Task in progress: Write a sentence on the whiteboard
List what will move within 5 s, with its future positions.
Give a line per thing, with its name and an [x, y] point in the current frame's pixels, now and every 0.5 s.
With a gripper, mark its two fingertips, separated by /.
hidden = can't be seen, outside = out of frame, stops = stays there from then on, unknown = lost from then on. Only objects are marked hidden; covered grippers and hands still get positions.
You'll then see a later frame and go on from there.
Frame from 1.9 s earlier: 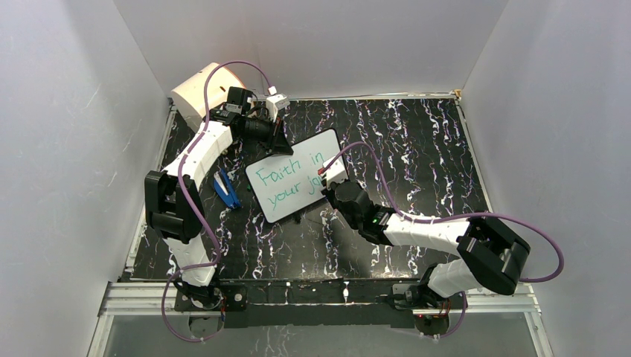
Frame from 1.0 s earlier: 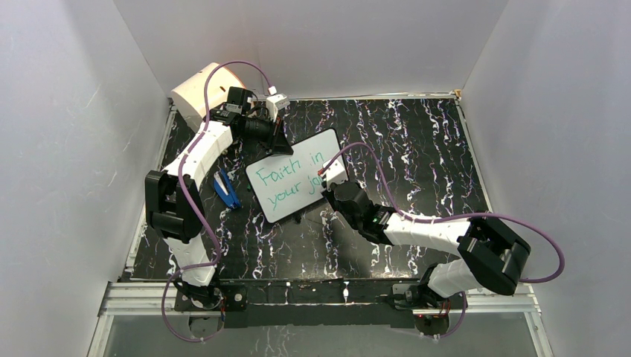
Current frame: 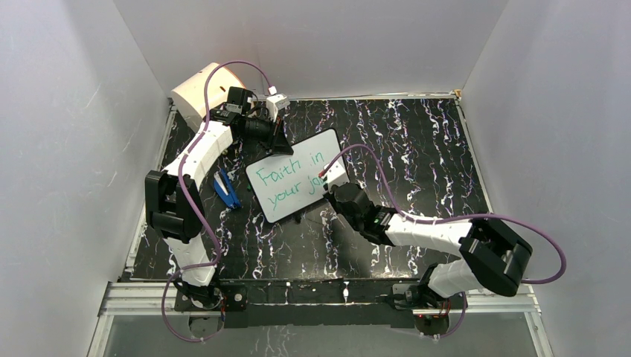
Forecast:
green marker pen: [328, 196] [332, 193] [333, 191] [332, 190] [332, 191] [332, 191] [332, 192] [332, 190] [333, 188] stops
robot's right gripper: [332, 189]/[334, 188] [333, 183]/[335, 182] [331, 182]/[333, 181] [332, 181]/[334, 180] [333, 183]/[335, 181] [334, 185]/[336, 184] [335, 187]/[336, 186] [334, 184]/[336, 183] [333, 178]/[335, 177] stops

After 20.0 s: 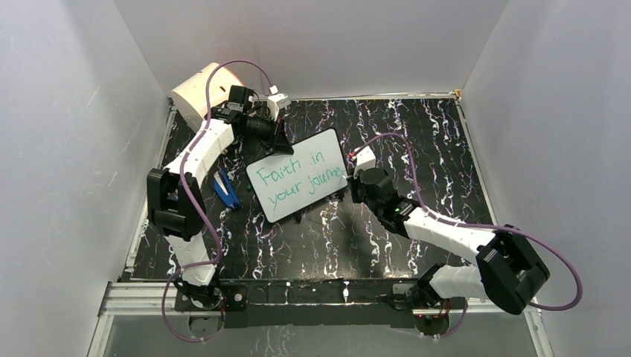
green marker pen: [354, 180] [354, 181] [356, 181] [366, 179] [370, 181] stops
robot's left gripper: [293, 152]/[294, 152] [293, 152]/[294, 152] [293, 152]/[294, 152] [288, 150]/[293, 152] [262, 135]/[278, 140] [227, 160]/[239, 158] [239, 182]/[245, 180] [245, 185]/[251, 184] [248, 187]/[253, 186] [247, 186]/[250, 185] [241, 186]/[245, 186]
robot's right gripper: [349, 182]/[351, 181] [350, 182]/[352, 182] [352, 182]/[353, 181] [361, 175]/[363, 175] [366, 178]/[368, 178] stops

